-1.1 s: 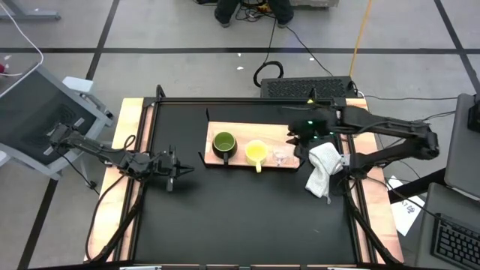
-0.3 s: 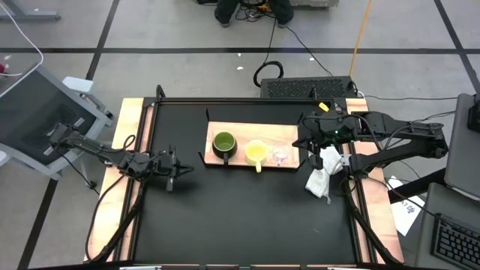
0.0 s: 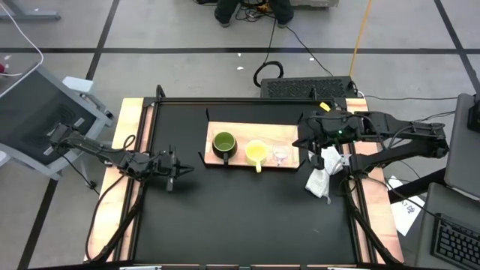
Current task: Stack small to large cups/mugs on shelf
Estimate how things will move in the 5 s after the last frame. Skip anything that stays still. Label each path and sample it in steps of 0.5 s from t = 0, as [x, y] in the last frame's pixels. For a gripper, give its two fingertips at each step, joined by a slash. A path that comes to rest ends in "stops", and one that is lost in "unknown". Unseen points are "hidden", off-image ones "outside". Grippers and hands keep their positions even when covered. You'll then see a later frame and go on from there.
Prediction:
left gripper: [194, 170]/[194, 168] [194, 170]/[194, 168] [194, 170]/[194, 168] [195, 164]/[195, 163] [196, 162]/[196, 160] stops
right gripper: [292, 143]/[292, 144] [296, 151]/[296, 153] [299, 161]/[299, 163] [298, 167]/[298, 169] [296, 165]/[296, 167] stops

